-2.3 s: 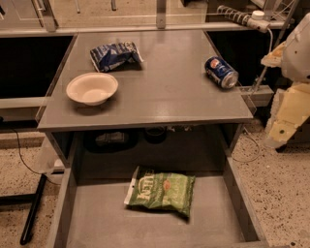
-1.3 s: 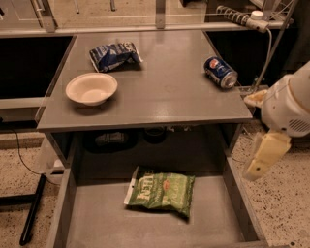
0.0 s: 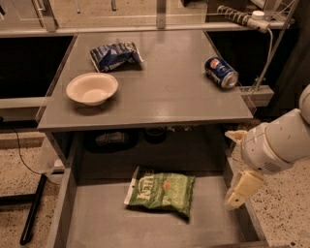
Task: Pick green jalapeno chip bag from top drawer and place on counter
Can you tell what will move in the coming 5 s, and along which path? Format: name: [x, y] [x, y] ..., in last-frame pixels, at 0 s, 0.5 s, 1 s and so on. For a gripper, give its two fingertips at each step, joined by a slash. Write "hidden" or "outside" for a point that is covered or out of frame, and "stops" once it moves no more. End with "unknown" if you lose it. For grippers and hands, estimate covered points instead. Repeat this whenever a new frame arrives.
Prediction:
green jalapeno chip bag: [160, 191] [160, 191] [160, 191] [160, 191] [160, 191] [160, 191] [160, 192] [160, 191] [161, 187] [161, 183] [170, 169]
robot gripper: [225, 134]/[228, 206] [198, 150]/[199, 221] [177, 158]/[177, 229] [172, 164]/[166, 232] [172, 167]/[164, 232] [172, 170]/[164, 227] [168, 177]/[164, 213] [166, 181]/[164, 201] [167, 178]/[165, 194] [168, 174]/[167, 186] [177, 161]/[176, 173]

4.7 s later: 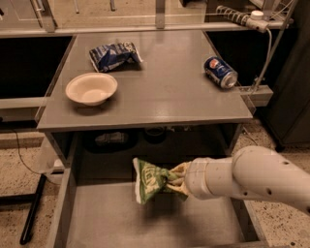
green jalapeno chip bag: [161, 181] [178, 157] [201, 124] [199, 114] [196, 84] [189, 66] [184, 65] [177, 70] [170, 77] stops
robot gripper: [168, 173]/[167, 184] [186, 149]/[185, 162] [212, 113]/[209, 127] [210, 103]/[207, 117] [206, 73]/[203, 86] [199, 56]/[196, 69] [191, 57]/[188, 67] [184, 61]/[181, 72] [177, 68]/[175, 77] stops

